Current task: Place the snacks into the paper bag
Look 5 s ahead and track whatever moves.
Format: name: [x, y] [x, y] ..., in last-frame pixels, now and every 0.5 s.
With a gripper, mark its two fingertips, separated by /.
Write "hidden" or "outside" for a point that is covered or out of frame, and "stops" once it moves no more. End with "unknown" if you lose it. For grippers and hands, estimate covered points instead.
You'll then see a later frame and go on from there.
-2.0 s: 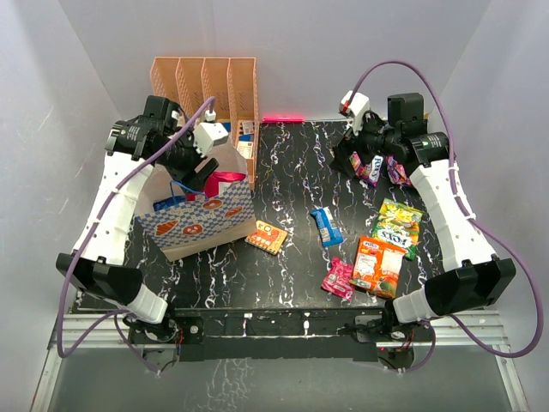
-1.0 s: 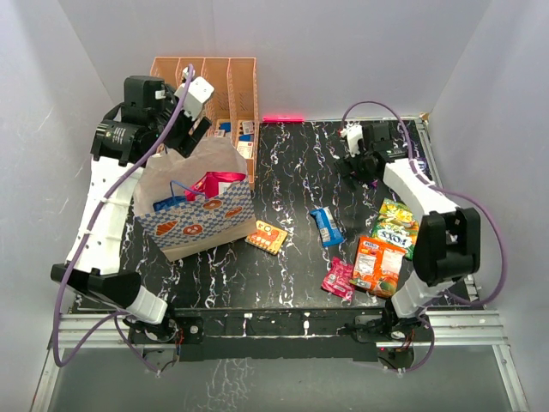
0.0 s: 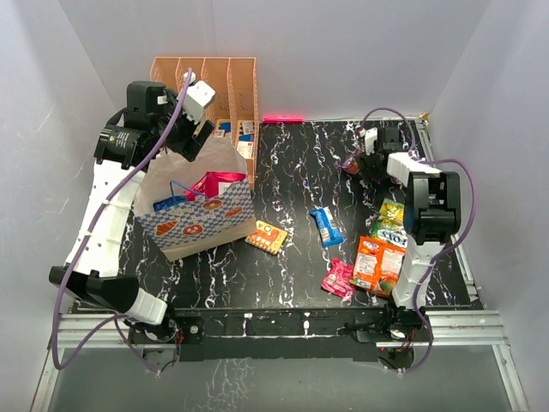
purple candy packet: [359, 164] [359, 162] [358, 163] [358, 172] [353, 208] [350, 206] [348, 206] [348, 201] [336, 180] [307, 198] [301, 205]
robot's left gripper: [181, 126]/[203, 144] [180, 124]/[203, 143] [175, 109]/[202, 128] [206, 98]/[228, 118] [267, 126]/[279, 146] [267, 136]/[278, 156] [266, 137]/[276, 157] [264, 138]/[274, 160] [277, 153]/[281, 179] [306, 174]/[296, 210] [303, 189]/[294, 214]
robot's right gripper: [367, 181]/[384, 174] [371, 178]/[377, 176] [371, 176]/[372, 176] [370, 157]/[371, 156] [365, 173]/[367, 172] [353, 211]/[371, 194] [349, 219]/[361, 204] [355, 207]/[357, 205] [341, 179]/[343, 176] [304, 196]/[305, 192] [301, 202]/[302, 198]

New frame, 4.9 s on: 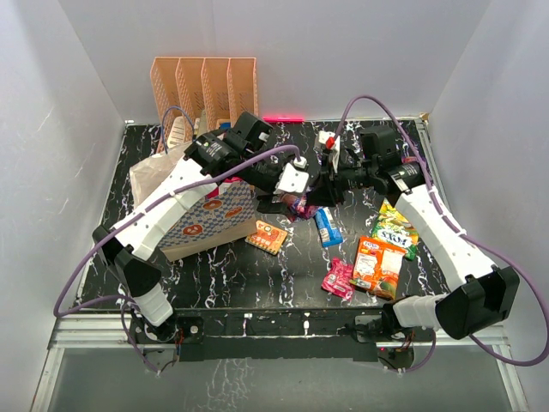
purple candy packet: [301, 205] [299, 206] [300, 189] [284, 153] [230, 147] [184, 172] [181, 189] [179, 194] [176, 200] [175, 204] [176, 204]
robot's left gripper: [304, 186]/[293, 215] [303, 192]/[294, 214] [297, 188]/[292, 205] [285, 139]/[289, 156] [202, 119]/[212, 134] [168, 160]/[177, 172] [168, 167]/[175, 178] [166, 178]/[173, 188] [164, 176]/[174, 193] [160, 167]/[176, 190] [149, 129]/[180, 156]
robot's right gripper: [301, 201]/[302, 197] [302, 205]/[303, 199] [309, 211]/[314, 187] [322, 199]/[334, 175] [324, 195]/[337, 173] [325, 195]/[338, 174] [325, 195]/[339, 174] [325, 197]/[339, 175] [325, 197]/[339, 175] [326, 197]/[341, 176] [340, 191]/[362, 175]

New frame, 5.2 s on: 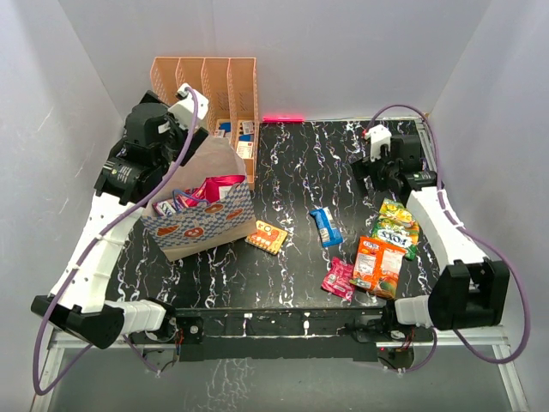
purple candy packet: hidden [407, 171] [407, 171] [405, 168] [394, 156] [358, 149] [308, 164] [291, 182] [288, 189] [290, 186] [288, 168]
robot's left gripper: [145, 116]/[181, 139] [148, 115]/[184, 135] [149, 117]/[185, 138] [149, 117]/[185, 138] [148, 114]/[185, 135] [177, 107]/[210, 134] [238, 135]/[249, 170] [263, 151]/[262, 187] [279, 180]/[275, 202] [275, 193]/[275, 196] [272, 175]/[272, 180]
robot's right gripper: [358, 185]/[386, 173] [381, 171]/[408, 162] [386, 171]/[406, 164] [393, 172]/[399, 170] [388, 158]/[393, 157] [354, 145]/[358, 143] [303, 168]/[304, 163] [293, 190]/[292, 185] [291, 193]/[289, 188] [289, 188]/[288, 182] [308, 184]/[311, 154]

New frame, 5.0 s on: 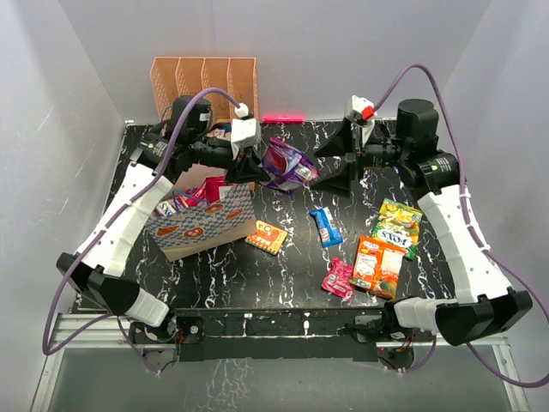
purple candy packet: [288, 167] [236, 126] [192, 150] [177, 184] [174, 200] [175, 207] stops
robot's left gripper: [271, 173]/[271, 178] [214, 131]/[217, 136] [168, 157]/[171, 161] [161, 186]/[163, 190] [166, 187]/[172, 196] [159, 173]/[174, 196] [152, 136]/[180, 164] [152, 124]/[184, 149] [155, 123]/[187, 149] stops
robot's right gripper: [310, 184]/[313, 154] [321, 176]/[330, 145] [321, 175]/[330, 144] [321, 174]/[331, 144] [321, 176]/[331, 145] [322, 174]/[335, 145] [334, 179]/[356, 157] [356, 240]/[376, 220] [358, 248]/[374, 233] [362, 253]/[373, 242] [365, 250]/[369, 247]

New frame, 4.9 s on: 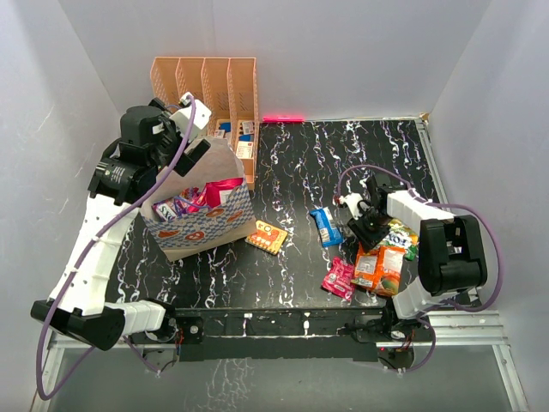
large orange snack packet: [378, 268] [373, 250] [366, 218] [346, 184] [319, 159] [312, 156] [307, 161] [303, 163] [282, 129] [205, 124] [196, 154]
robot's left gripper: [158, 125]/[189, 151] [158, 125]/[189, 151] [164, 118]/[197, 143] [209, 119]/[235, 144] [277, 144]/[292, 166] [299, 159]/[310, 176] [303, 168]/[305, 171] [298, 169]/[300, 172] [274, 134]/[277, 138] [192, 129]/[196, 133] [182, 165]/[186, 169]
robot's right gripper: [365, 251]/[370, 246] [363, 237]/[364, 236] [359, 204]/[360, 202] [344, 168]/[346, 166] [324, 142]/[325, 140] [318, 139]/[319, 137] [316, 146]/[317, 144] [315, 153]/[325, 137] [329, 149]/[346, 129] [330, 148]/[349, 127] [332, 150]/[352, 131]

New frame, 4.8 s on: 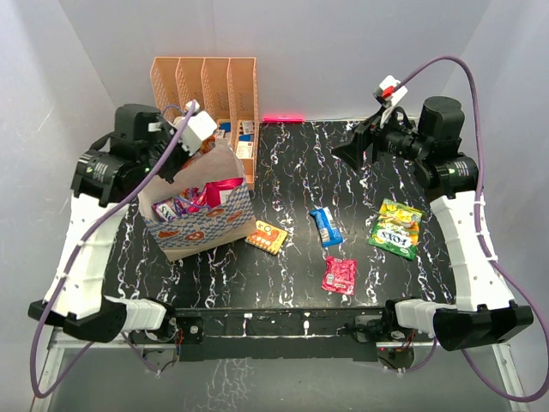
large orange snack packet: [196, 147] [196, 166] [203, 182] [207, 190] stops
green and yellow candy packet: [396, 229] [396, 229] [396, 229] [396, 229] [396, 229] [396, 229] [396, 229] [393, 228] [384, 226] [379, 222] [374, 199]
robot's left gripper: [181, 155]/[184, 160] [184, 170]/[187, 174] [189, 177]/[193, 182] [184, 165]/[197, 182] [176, 138]/[200, 160] [177, 135]/[205, 157] [176, 134]/[207, 157] [176, 134]/[206, 157] [176, 134]/[207, 157] [176, 134]/[207, 157] [185, 125]/[216, 149]
robot's right gripper: [332, 148]/[351, 129] [332, 153]/[351, 134] [332, 156]/[351, 137] [334, 157]/[354, 138] [357, 184]/[383, 170] [393, 211]/[422, 206] [397, 221]/[424, 218] [394, 224]/[419, 222] [393, 217]/[402, 216] [392, 212]/[394, 212] [388, 189]/[389, 189]

